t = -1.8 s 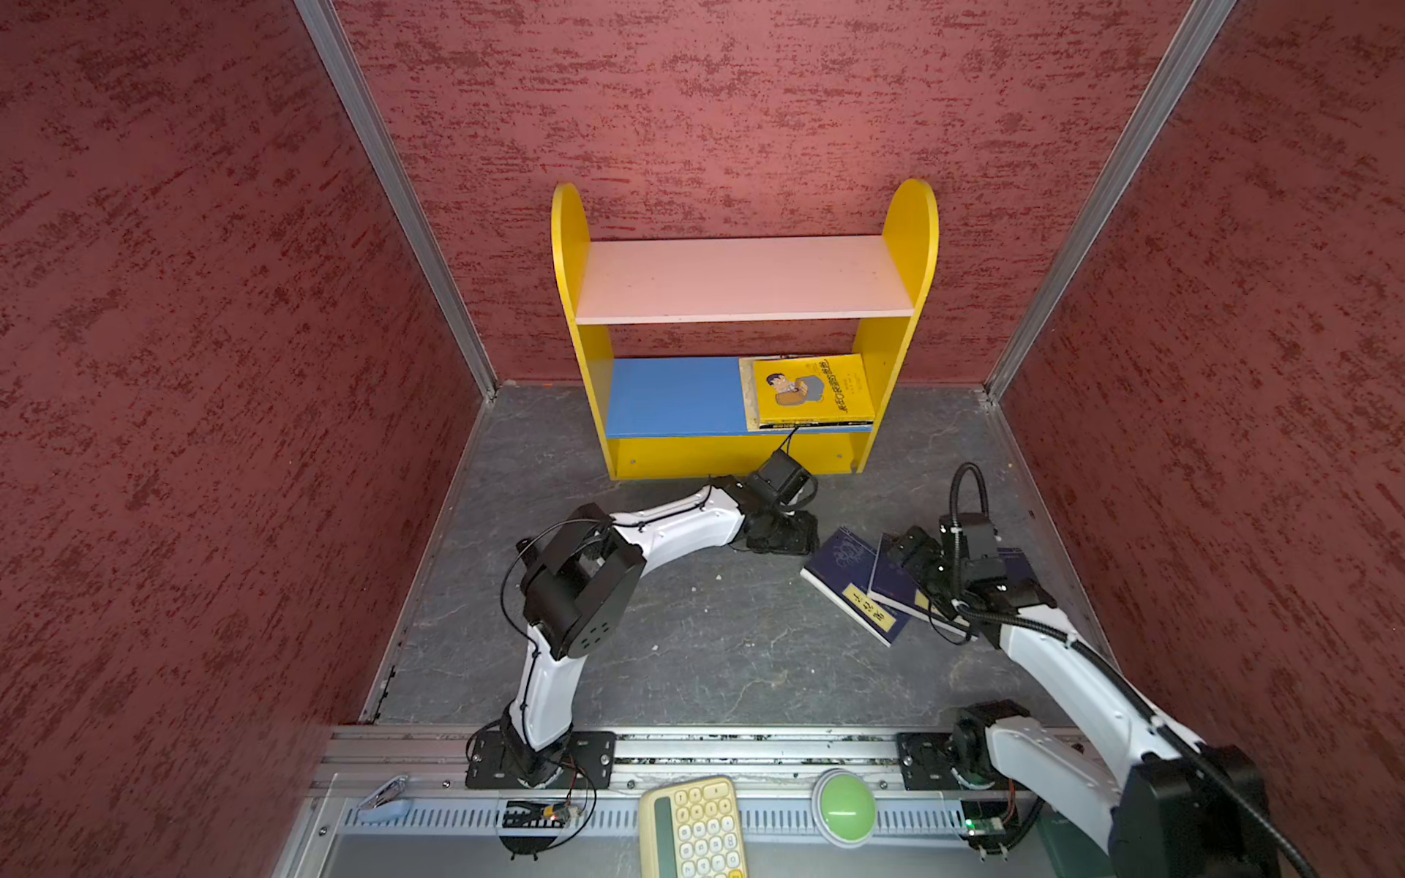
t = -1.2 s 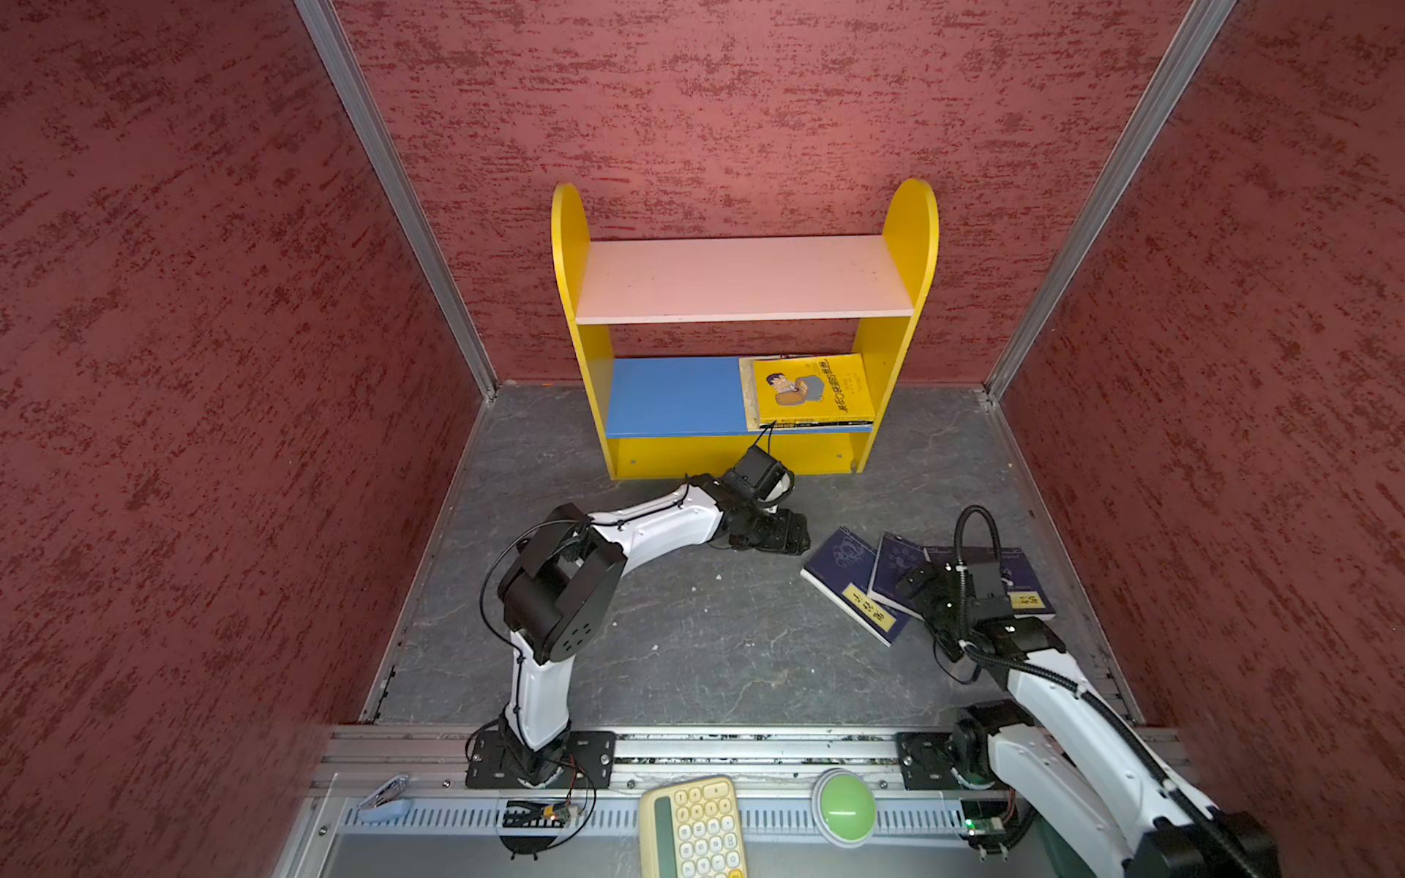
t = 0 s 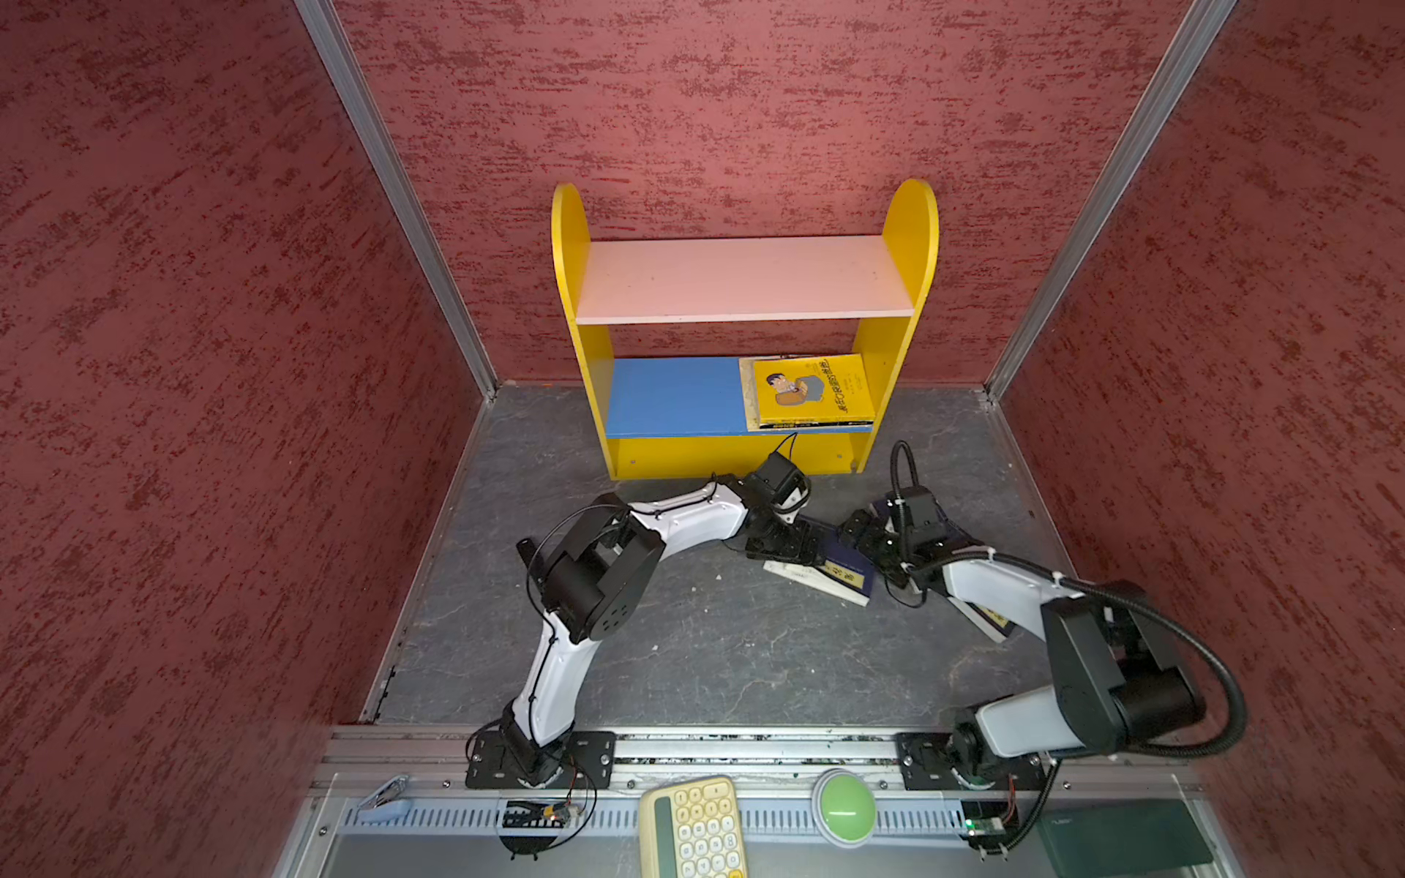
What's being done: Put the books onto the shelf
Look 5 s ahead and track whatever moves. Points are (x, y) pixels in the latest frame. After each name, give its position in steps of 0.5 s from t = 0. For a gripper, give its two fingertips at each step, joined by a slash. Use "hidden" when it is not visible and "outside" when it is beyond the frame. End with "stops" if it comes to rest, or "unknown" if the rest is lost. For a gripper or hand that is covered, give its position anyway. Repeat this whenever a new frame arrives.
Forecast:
dark blue book with yellow label: (825, 562) (777, 560) (768, 566) (765, 566) (755, 568) (747, 572) (738, 564) (728, 564) (714, 525) (725, 435) (729, 406)
robot's left gripper: (783, 559)/(824, 565) (744, 613)/(788, 622) (693, 568)/(736, 566) (702, 564)/(738, 562) (711, 583)/(742, 578) (726, 586)/(746, 572) (727, 565)/(739, 552) (722, 571)/(726, 566) (710, 529)/(714, 526) (725, 433)/(727, 430) (736, 407)/(737, 404)
robot's right gripper: (833, 532)/(871, 560) (757, 503)/(794, 520) (789, 501)/(827, 527) (797, 550)/(829, 576) (771, 552)/(789, 560) (763, 541)/(774, 545) (740, 548)/(751, 551) (742, 552)/(762, 558) (788, 496)/(823, 521) (783, 480)/(803, 507) (766, 455)/(771, 477)

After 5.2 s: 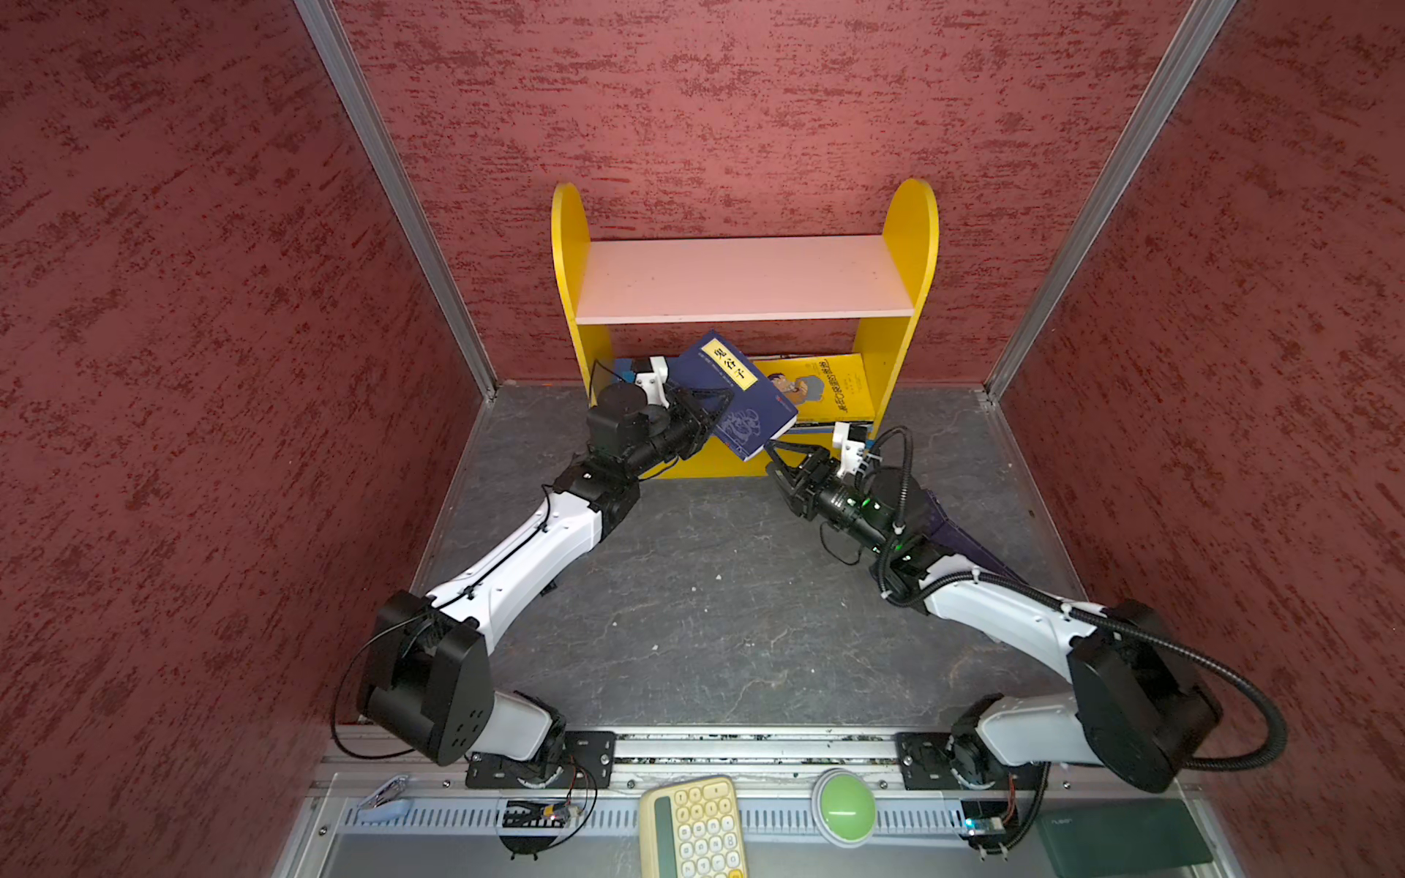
dark blue book with yellow label: (731, 395) (729, 403) (727, 411) (725, 415) (724, 419) (723, 423) (719, 427) (716, 430) (719, 430) (722, 430) (733, 432)
robot's left gripper: (733, 399)/(734, 396) (727, 410)/(728, 407) (724, 413)/(725, 409) (723, 416)/(725, 412) (721, 420)/(723, 416) (721, 424)/(722, 421) (716, 434)/(718, 431) (714, 433)/(715, 430) (724, 438)/(726, 435) (722, 433)/(724, 430) (716, 437)/(727, 418)
robot's right gripper: (765, 445)/(766, 465) (771, 430)/(766, 453) (749, 429)/(747, 450) (740, 432)/(738, 438) (739, 435)/(738, 439) (744, 442)/(744, 445) (760, 457)/(760, 460) (753, 454)/(754, 466) (745, 457)/(746, 470) (736, 451)/(736, 458) (747, 447)/(747, 449)

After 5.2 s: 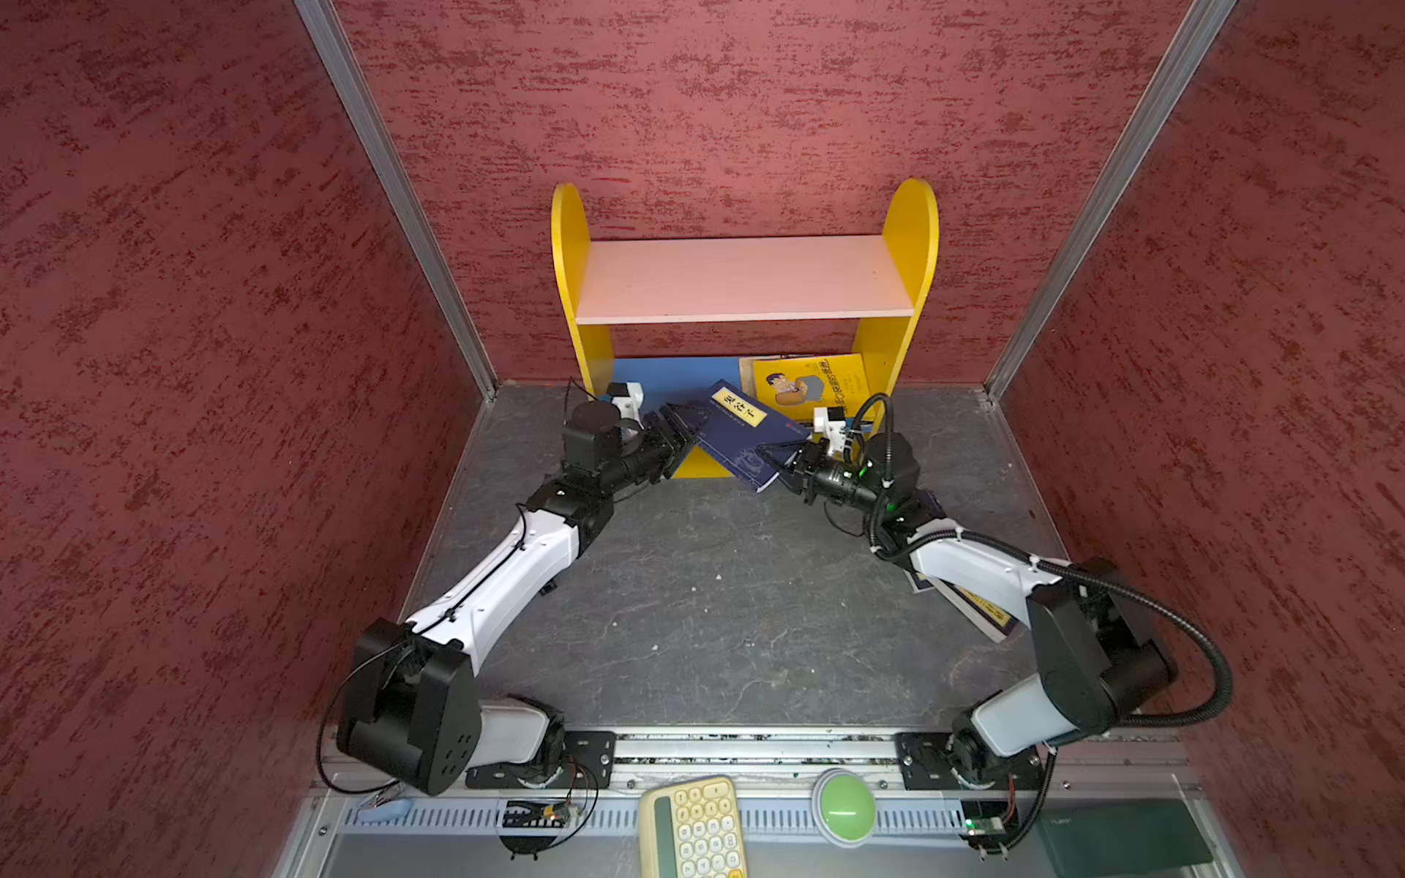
dark blue book with yellow label: (742, 435) (768, 456) (784, 470) (787, 480) (783, 472) (778, 448) (780, 415) stops
robot's left gripper: (694, 437)/(709, 412) (678, 450)/(692, 424) (713, 461)/(726, 444) (721, 470)/(734, 456) (734, 464)/(736, 461) (735, 440)/(736, 438) (739, 416)/(740, 415) (740, 417)/(741, 415) (719, 428)/(729, 407) (730, 428)/(734, 414) (739, 418)/(740, 415)
robot's right gripper: (759, 448)/(759, 450) (799, 467)/(799, 469) (806, 491)/(806, 492) (811, 498)/(811, 499) (803, 490)/(803, 491) (801, 463)/(798, 476) (801, 457)/(798, 466) (802, 447)/(800, 451) (802, 444)/(802, 446) (801, 441)/(801, 442) (814, 416)/(816, 435)

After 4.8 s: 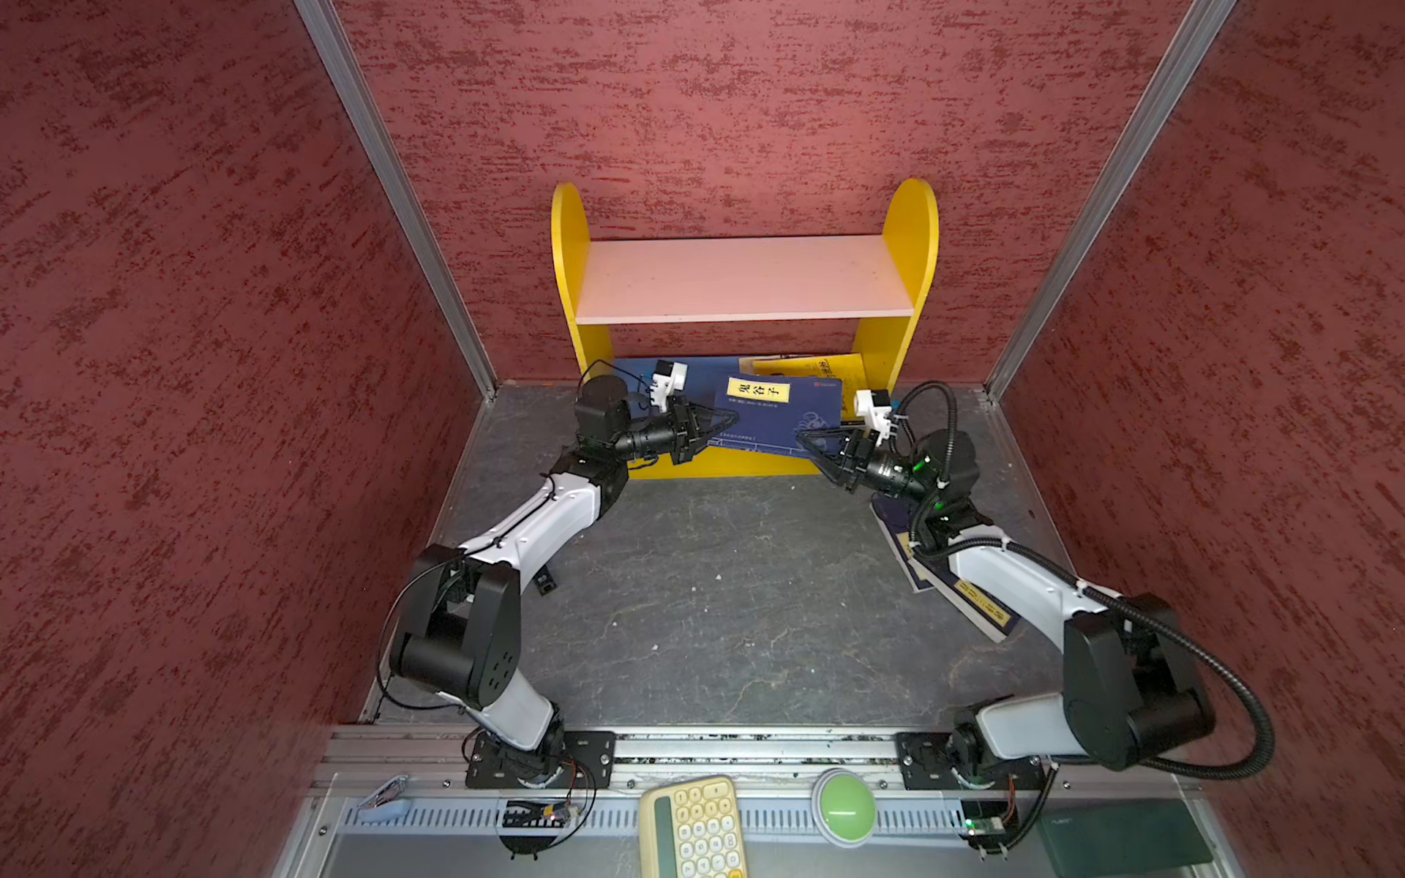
dark blue book with yellow label: (777, 413) (784, 399) (821, 391) stops
robot's left gripper: (737, 421)/(737, 419) (750, 406)/(751, 403) (790, 397)/(792, 395) (794, 392)/(796, 390) (792, 384)/(793, 382) (795, 383)/(796, 381) (794, 386)/(796, 383) stops
robot's right gripper: (801, 433)/(800, 439) (860, 401)/(879, 431) (892, 413)/(928, 439) (884, 409)/(920, 432) (873, 397)/(908, 420) (865, 385)/(899, 407) (860, 391)/(894, 413) (857, 386)/(888, 407) (855, 385)/(888, 405) (853, 390)/(884, 409) (854, 397)/(886, 413)

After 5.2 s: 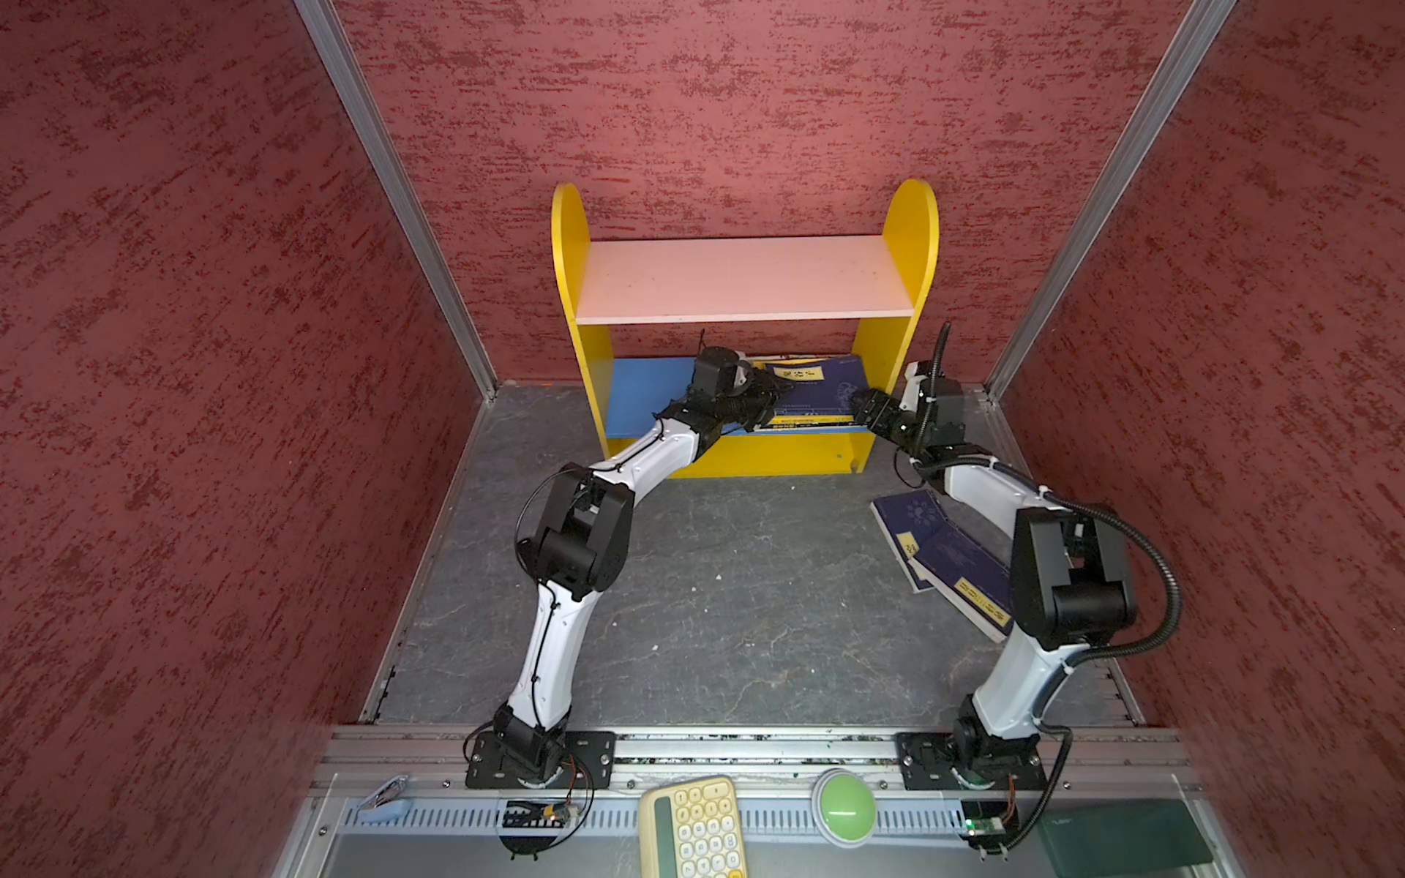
dark blue book with yellow label: (973, 582) (973, 582) (973, 582) (973, 582) (973, 582) (973, 582) (973, 582) (973, 582) (973, 582) (960, 592) (946, 602)
robot's left gripper: (787, 398)/(795, 385) (769, 394)/(786, 371) (765, 393)/(785, 370) (770, 391)/(791, 368) (771, 389)/(792, 366) (754, 402)/(781, 377) (774, 446)/(811, 432) (785, 479)/(829, 477) (817, 500)/(862, 510) (861, 553)/(904, 571) (878, 614)/(918, 635)
robot's right gripper: (856, 397)/(888, 413) (857, 396)/(889, 412) (857, 396)/(888, 412) (857, 397)/(888, 413) (856, 396)/(888, 413) (860, 392)/(897, 409) (906, 415)/(948, 439) (980, 474)/(1014, 513) (972, 503)/(1004, 543) (954, 518)/(981, 562) (942, 525)/(969, 570)

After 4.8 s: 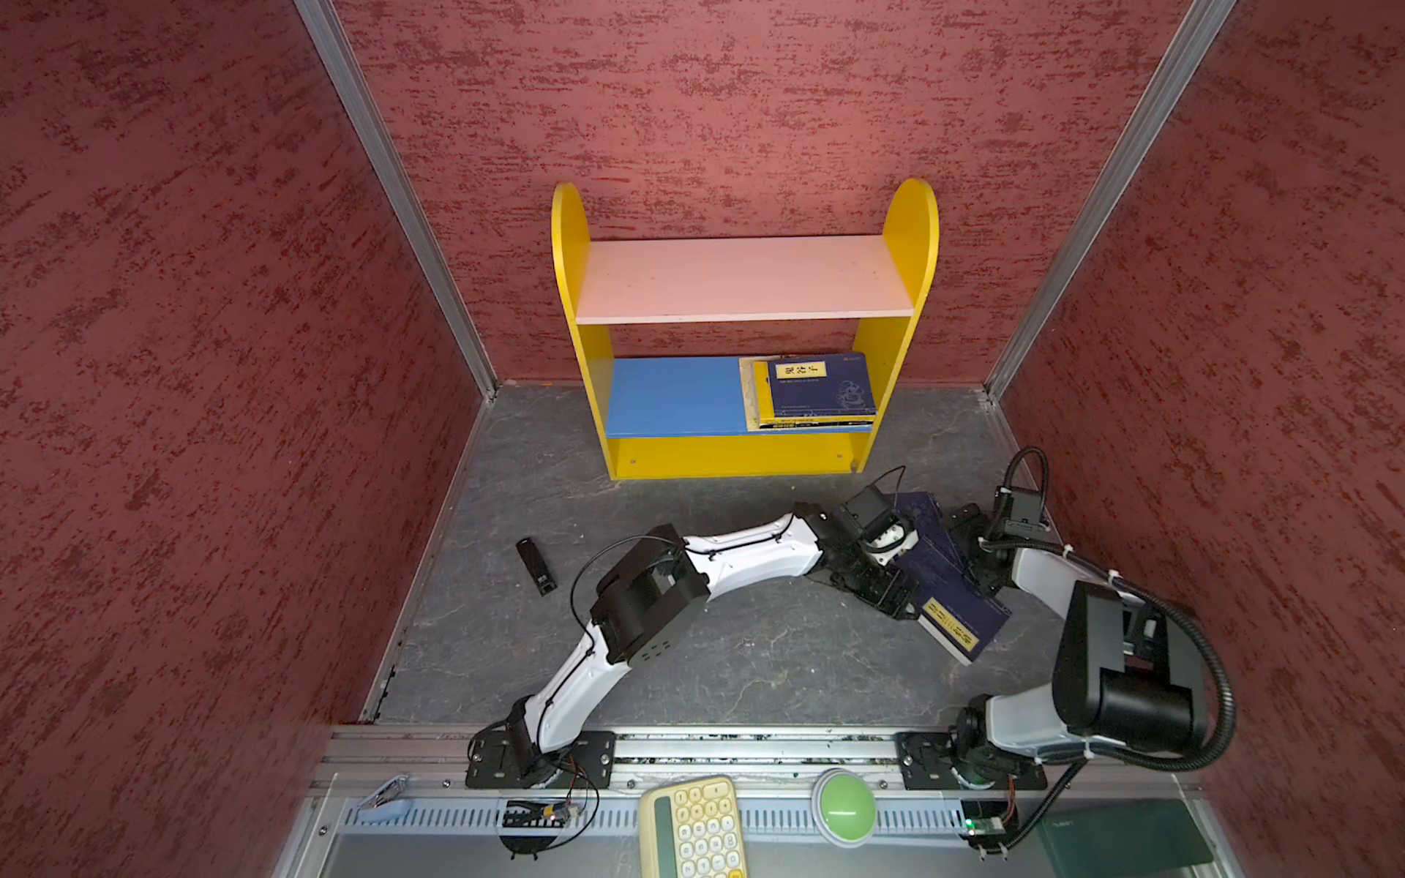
dark blue book with yellow label: (948, 601) (942, 604) (908, 605) (875, 605) (850, 601) (838, 582) (845, 567) (857, 531) (872, 459) (836, 408) (834, 382)
robot's left gripper: (876, 595)/(917, 616) (881, 618)/(923, 635) (861, 575)/(901, 579) (854, 570)/(890, 569) (854, 566)/(882, 564) (839, 559)/(866, 554) (847, 544)/(870, 534) (824, 518)/(851, 505) (754, 475)/(780, 457) (756, 457)/(778, 437) (786, 424)/(801, 406)
robot's right gripper: (943, 523)/(970, 568) (934, 529)/(963, 572) (901, 546)/(934, 585) (886, 558)/(911, 594) (870, 569)/(886, 600) (873, 560)/(877, 576) (871, 556)/(872, 562) (880, 511)/(881, 514) (891, 448)/(891, 451) (859, 401)/(858, 404) (854, 380)/(854, 383)

